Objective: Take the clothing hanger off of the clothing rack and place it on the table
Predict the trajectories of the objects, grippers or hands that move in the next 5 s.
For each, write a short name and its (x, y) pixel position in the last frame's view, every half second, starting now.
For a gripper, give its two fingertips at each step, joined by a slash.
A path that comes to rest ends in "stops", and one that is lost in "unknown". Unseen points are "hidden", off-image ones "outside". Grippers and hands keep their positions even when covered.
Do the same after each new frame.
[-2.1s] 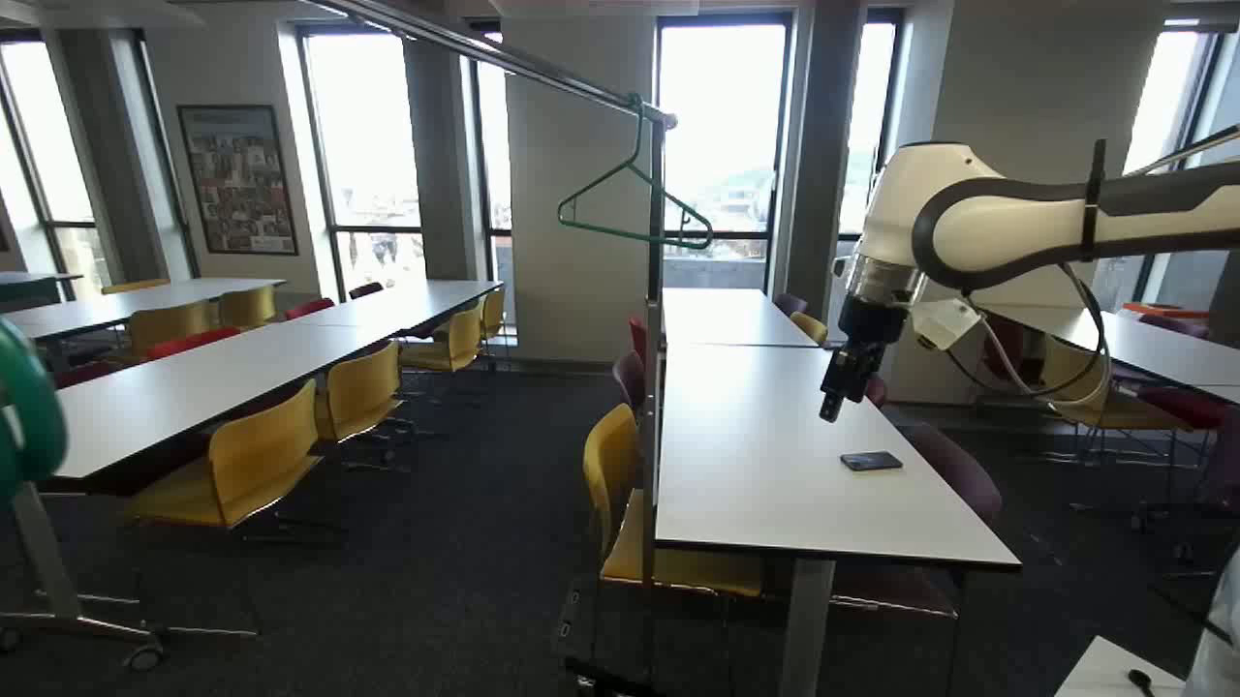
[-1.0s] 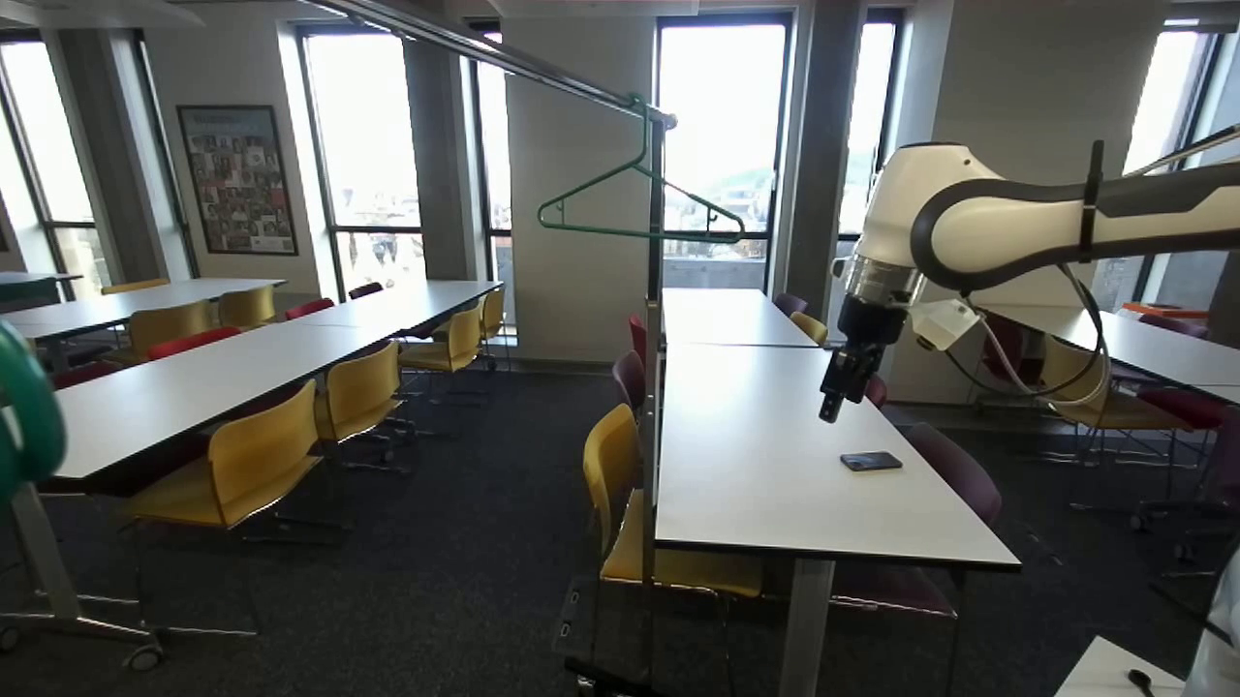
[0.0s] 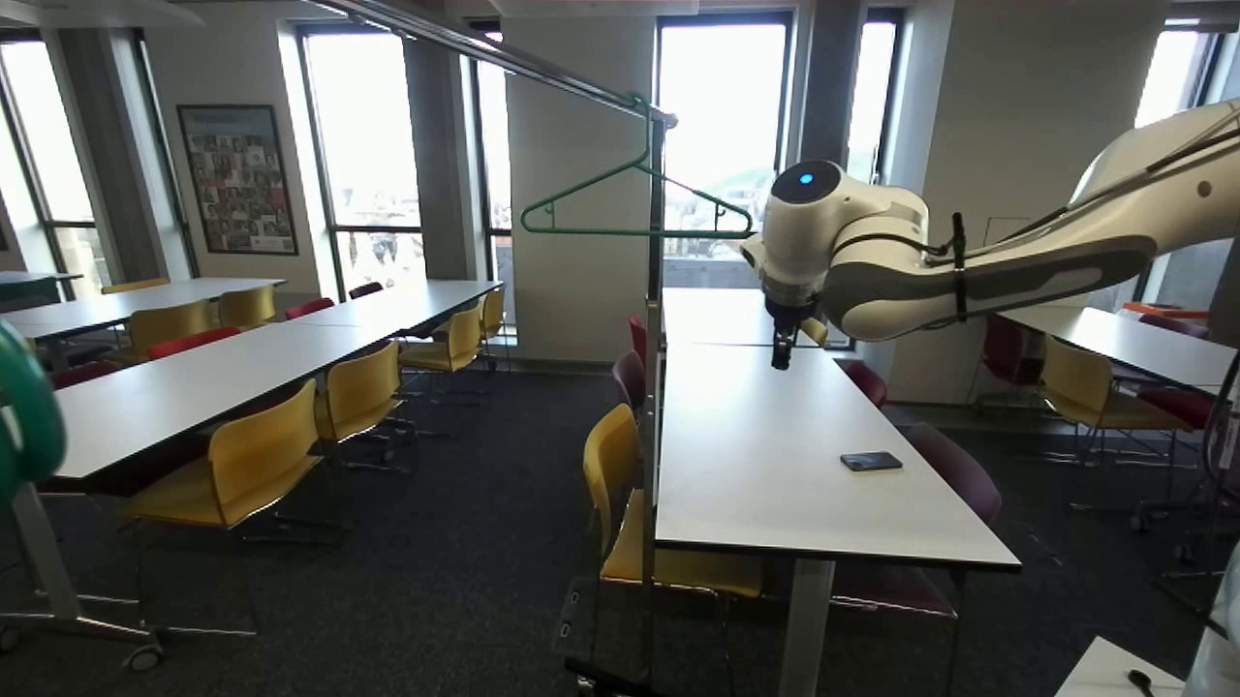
gripper: (787, 320)/(779, 364) (761, 278)/(741, 319) (761, 275)/(738, 315) (755, 263)/(735, 306) (704, 214)/(691, 263) (661, 181)/(648, 232) (657, 191)/(648, 242) (647, 206)/(645, 256) (635, 195)/(634, 242) (631, 198)/(630, 244) (626, 215)/(624, 235)

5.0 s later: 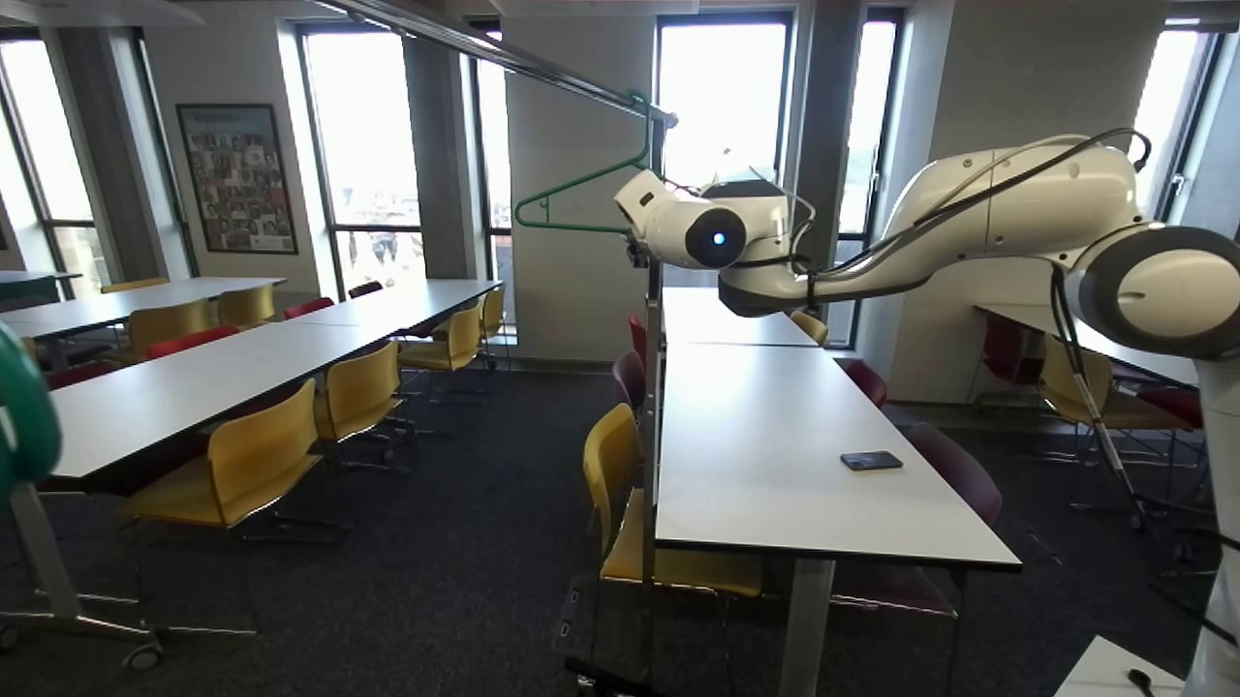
green plastic clothes hanger: (639, 188) (641, 182) (641, 182) (643, 174) (652, 160) (664, 174) (687, 208) (727, 258) (769, 320) (789, 353) (803, 356)
gripper: (626, 215)/(624, 235) (625, 224)/(625, 228) (626, 224)/(625, 229) (626, 218)/(625, 223) (633, 196)/(631, 200) (648, 213)/(647, 217) (673, 235)/(673, 240) (713, 294)/(712, 298) (759, 349)/(757, 352) (771, 382)/(771, 385) (803, 382)/(804, 385)

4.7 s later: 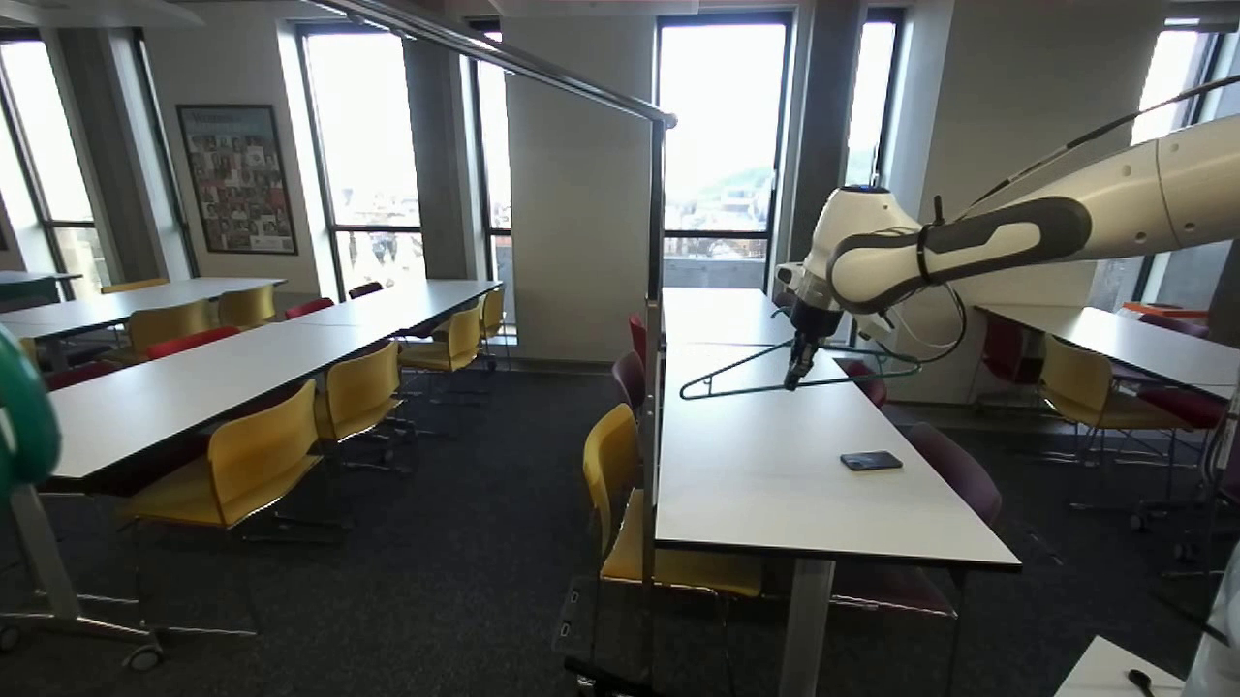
green plastic clothes hanger: (798, 356) (807, 356) (804, 372) (800, 389) (803, 412) (813, 440) (820, 460) (819, 469) (818, 476) (821, 483) (814, 487)
gripper: (788, 385)/(788, 388) (804, 382)/(804, 384) (795, 384)/(796, 386) (795, 397)/(795, 400) (796, 434)/(796, 436) (805, 463)/(804, 465) (815, 474)/(814, 475) (817, 489)/(817, 490) (813, 494)/(813, 496) (817, 504)/(817, 506) (811, 508)/(811, 510)

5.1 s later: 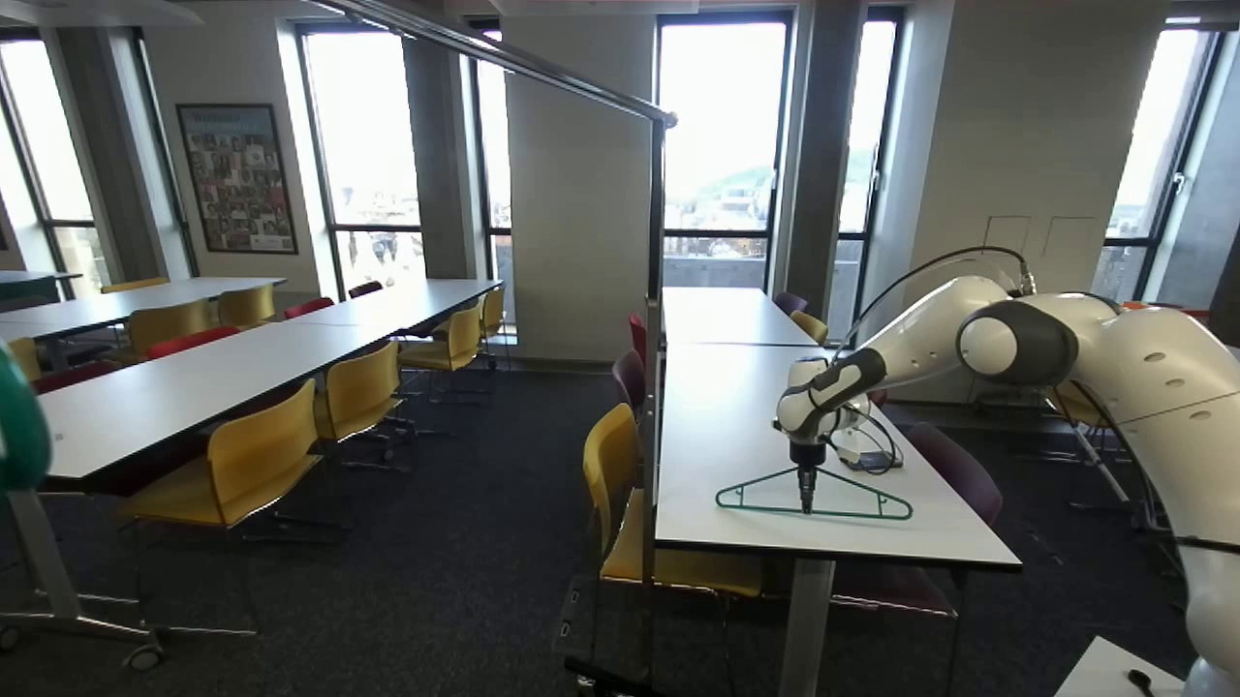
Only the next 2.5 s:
green plastic clothes hanger: (812, 488) (808, 506) (808, 521) stops
gripper: (808, 511)/(808, 513) (804, 522)/(803, 525) (805, 513)/(804, 525) (792, 462)/(790, 479) (805, 417)/(789, 433) (822, 402)/(796, 418)

